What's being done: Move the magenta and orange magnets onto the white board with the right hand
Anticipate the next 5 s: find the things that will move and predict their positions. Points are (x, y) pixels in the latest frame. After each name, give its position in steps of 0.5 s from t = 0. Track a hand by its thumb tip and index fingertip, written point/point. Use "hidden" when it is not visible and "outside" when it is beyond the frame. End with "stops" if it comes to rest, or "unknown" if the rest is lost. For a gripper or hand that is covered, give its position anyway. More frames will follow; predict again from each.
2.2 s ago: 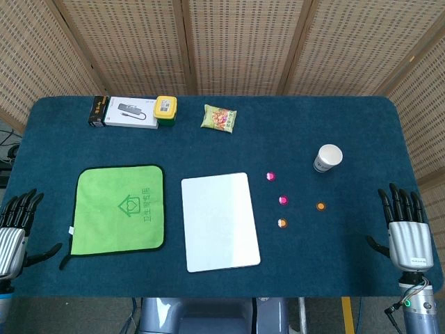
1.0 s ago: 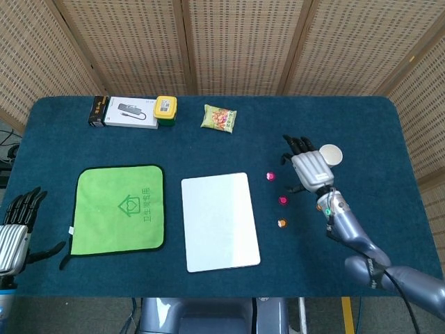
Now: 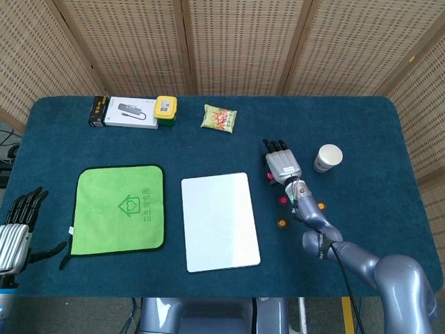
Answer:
magenta round magnet: (270, 176) (270, 176) (271, 176) (271, 178) (247, 182) (229, 187) (224, 189) stops
magenta round magnet: (283, 200) (283, 200) (283, 200) (283, 200) hidden (283, 200) hidden (283, 200) (283, 200) (284, 201) (267, 194)
right robot hand: (266, 177)/(265, 166) (267, 180)/(265, 171) (269, 181)/(268, 172) (269, 182)/(268, 174) (243, 187)/(243, 177) (228, 196)/(223, 176) (243, 199)/(238, 177) (272, 202)/(268, 187) (282, 205)/(281, 195) (284, 206)/(282, 197) (267, 199)/(266, 189)

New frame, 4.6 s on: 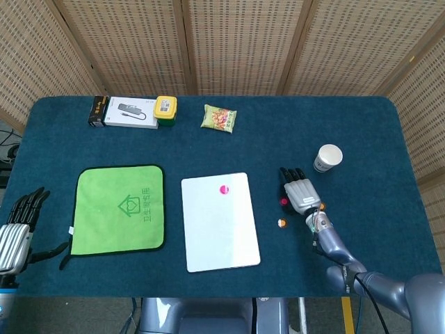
magenta round magnet: (284, 202) (263, 192) (245, 187) (236, 187) stops
orange round magnet: (321, 206) (321, 206) (321, 206) (321, 206) (321, 206) (321, 206) (321, 206) (321, 206) (316, 206) (277, 197) (247, 199)
right robot hand: (284, 207)/(282, 197) (263, 198)/(261, 187) (244, 192)/(243, 182) (237, 192)/(235, 181) (248, 193)/(245, 178) (277, 196)/(273, 180) (318, 209)/(314, 194) (320, 212)/(318, 201) (317, 212)/(316, 201) (278, 203)/(277, 192) (247, 205)/(245, 194)

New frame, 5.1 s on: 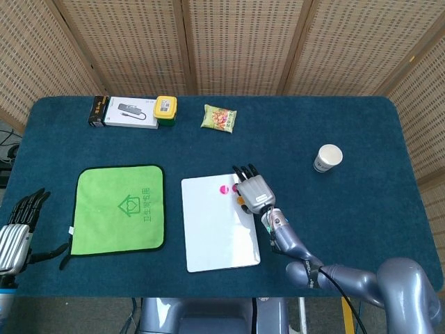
orange round magnet: hidden (282, 223) (282, 223) (282, 223) (282, 223) (282, 223) (282, 224) (270, 222) (239, 211) (229, 206) (226, 205)
right robot hand: (242, 206)/(239, 195) (238, 208)/(236, 198) (238, 214)/(233, 195) (277, 222)/(275, 206) (284, 228)/(282, 216) (282, 228)/(281, 218) (282, 229)/(281, 219) (272, 227)/(270, 217) (241, 217)/(238, 205) (230, 212)/(228, 201) (227, 211)/(224, 200)

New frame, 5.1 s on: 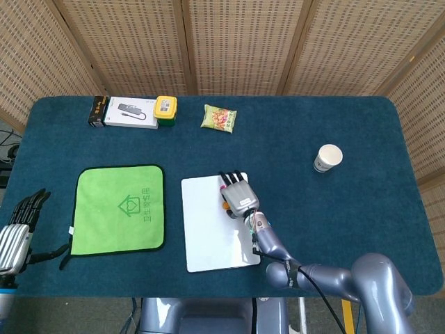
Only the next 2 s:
right robot hand: (227, 211)/(225, 200) (228, 213)/(225, 202) (227, 214)/(224, 203) (226, 215)/(220, 197) (238, 202)/(228, 175)

